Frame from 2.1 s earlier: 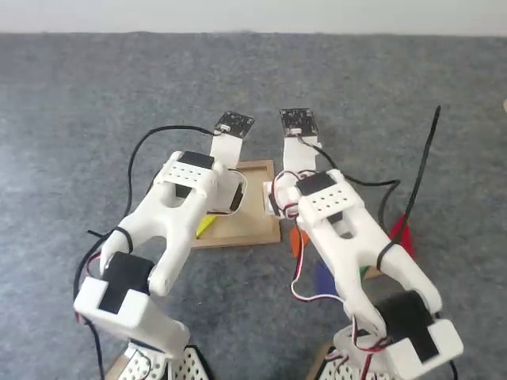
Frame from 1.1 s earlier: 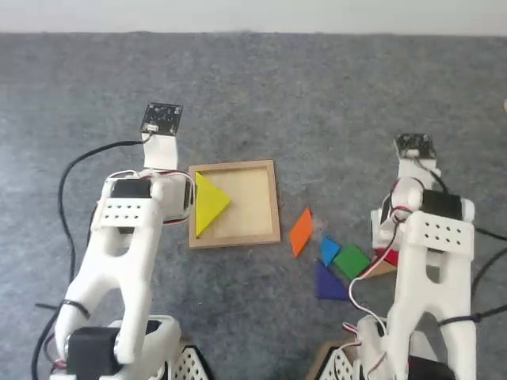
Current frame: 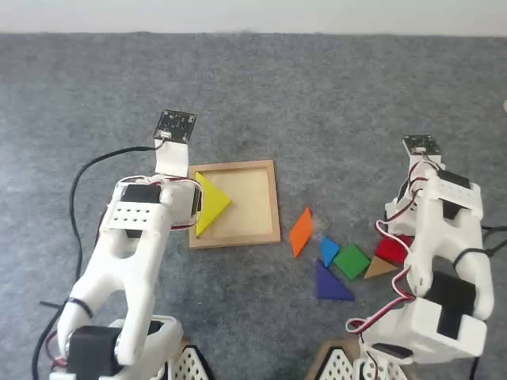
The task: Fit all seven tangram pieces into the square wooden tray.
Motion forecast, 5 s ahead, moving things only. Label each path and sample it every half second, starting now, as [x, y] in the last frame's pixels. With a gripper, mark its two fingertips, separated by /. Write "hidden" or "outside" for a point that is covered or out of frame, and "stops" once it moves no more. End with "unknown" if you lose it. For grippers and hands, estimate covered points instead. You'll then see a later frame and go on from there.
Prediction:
large red triangle: [398, 245] [401, 245] [410, 236] [346, 205] [274, 192] [250, 194] [252, 197] [254, 199] [254, 200] [254, 200] [247, 193]
left gripper: [170, 211]/[188, 214] [170, 211]/[188, 214] [170, 211]/[188, 214] [151, 209]/[169, 210] [122, 212]/[140, 208] [112, 214]/[131, 208] [113, 213]/[134, 208] [115, 213]/[137, 208] [119, 212]/[143, 207] stops
right gripper: [387, 240]/[416, 240] [392, 237]/[414, 241] [401, 226]/[421, 230] [337, 198]/[357, 197] [261, 188]/[282, 180] [247, 185]/[268, 174] [266, 178]/[288, 166] [284, 171]/[307, 158] [285, 216]/[301, 204] [285, 228]/[298, 218] [281, 207]/[292, 198]

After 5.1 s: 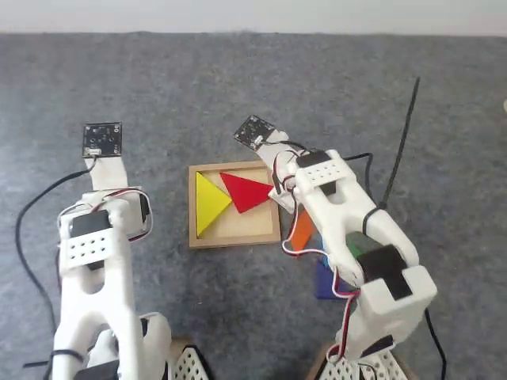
square wooden tray: [234, 203] [228, 205] [222, 206] stops
large yellow triangle: [208, 203] [203, 206] [197, 210] stops
large red triangle: [245, 191] [233, 186] [225, 186] [226, 185] [226, 184] [226, 184] [225, 183] [221, 182] [215, 182] stops
left gripper: [120, 211]/[144, 207] [120, 211]/[144, 207] [140, 207]/[163, 205] [175, 196]/[199, 197] [189, 185]/[217, 186] [180, 179]/[211, 180] [190, 180]/[222, 185] [206, 182]/[240, 189] [181, 184]/[215, 187] [154, 194]/[188, 192] [132, 201]/[166, 196]
right gripper: [280, 202]/[291, 193] [266, 188]/[277, 179] [268, 192]/[279, 183] [281, 206]/[294, 199] [271, 211]/[285, 207] [267, 214]/[282, 211] [266, 216]/[280, 213] [260, 220]/[275, 215] [257, 217]/[272, 212] [255, 209]/[273, 203] [255, 203]/[274, 197]

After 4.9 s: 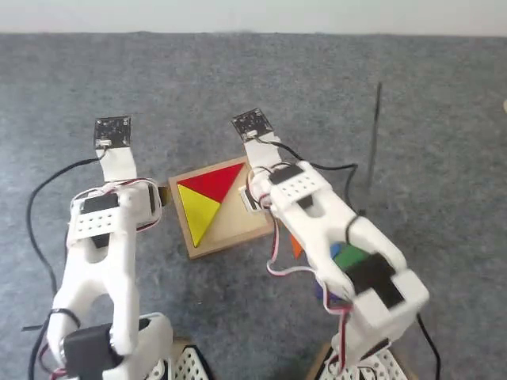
square wooden tray: [222, 207] [229, 208] [240, 208] stops
large yellow triangle: [198, 211] [204, 213] [215, 210] [215, 207] stops
large red triangle: [215, 182] [220, 184] [235, 184] stops
orange parallelogram: [301, 234] [301, 234] [306, 235] [310, 237] stops
left gripper: [132, 201]/[166, 196] [132, 201]/[167, 196] [132, 201]/[167, 196] [134, 203]/[168, 198] [139, 207]/[170, 205] [147, 212]/[172, 214] [148, 212]/[173, 213] [149, 210]/[173, 211] stops
right gripper: [253, 203]/[273, 196] [261, 207]/[278, 202] [273, 212]/[290, 210] [287, 213]/[303, 209] [312, 212]/[331, 208] [329, 232]/[352, 230] [322, 235]/[345, 237] [309, 234]/[332, 241] [296, 233]/[319, 245] [296, 231]/[317, 241] [298, 230]/[317, 236]

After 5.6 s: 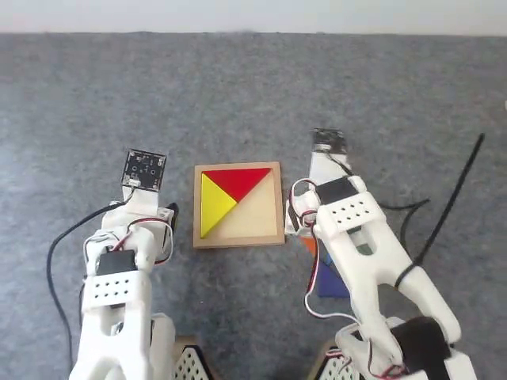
orange parallelogram: [311, 233] [276, 214] [268, 215] [266, 215] hidden [266, 205] [271, 192] [276, 196] [277, 202] [278, 203] [281, 203]
right gripper: [301, 228]/[318, 230] [272, 223]/[287, 210] [262, 222]/[277, 206] [262, 223]/[277, 203] [265, 226]/[278, 204] [266, 221]/[277, 200] [269, 206]/[281, 187] [273, 210]/[285, 190] [275, 219]/[287, 196] [274, 219]/[288, 196] [273, 215]/[288, 195]

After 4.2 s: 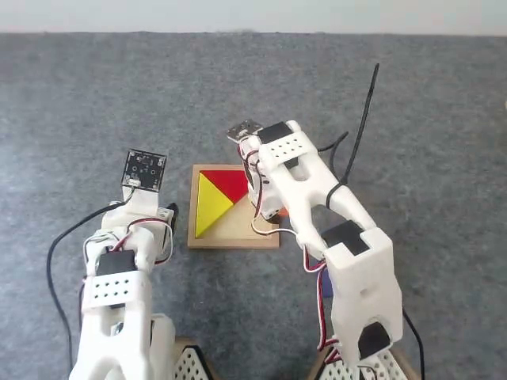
square wooden tray: [234, 206] [234, 206] [234, 206] [234, 206] [234, 206] [233, 206] [233, 206] [223, 208] stops
large yellow triangle: [209, 205] [209, 205] [209, 205] [209, 205] [209, 205] [209, 205] [208, 205] [198, 209] stops
large red triangle: [234, 181] [234, 181] [234, 181] [234, 181] [234, 181] [233, 181] [233, 181] [222, 184] stops
orange parallelogram: [276, 203] [279, 203] [283, 204] [287, 205] [290, 204] [290, 203] [287, 203] [288, 198] [296, 192] [262, 218] [249, 237]
right gripper: [275, 221]/[288, 197] [273, 217]/[288, 196] [273, 215]/[289, 195] [271, 216]/[288, 196] [273, 213]/[292, 195] [282, 210]/[299, 195] [282, 214]/[296, 196] [284, 211]/[298, 192] [291, 205]/[304, 186] [259, 229]/[270, 210] [247, 249]/[257, 225]

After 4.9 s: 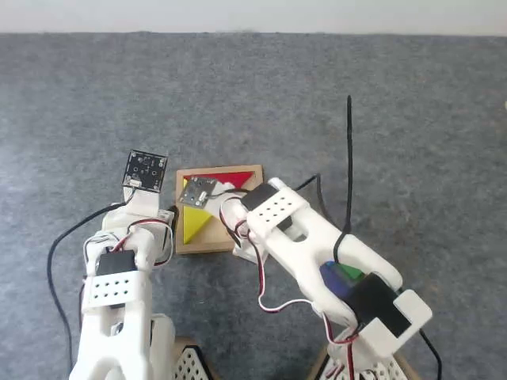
orange parallelogram: [249, 237] [250, 237] [250, 237] [251, 237] [251, 240] [247, 248] [241, 253] [239, 254] [238, 255] hidden hidden
right gripper: [246, 248]/[255, 226] [253, 254]/[266, 218] [256, 255]/[263, 213] [259, 261]/[260, 222] [261, 268]/[259, 242] [261, 266]/[262, 245] [262, 265]/[266, 243] [258, 270]/[258, 246] [241, 268]/[237, 227] [241, 267]/[240, 236] [241, 264]/[243, 241]

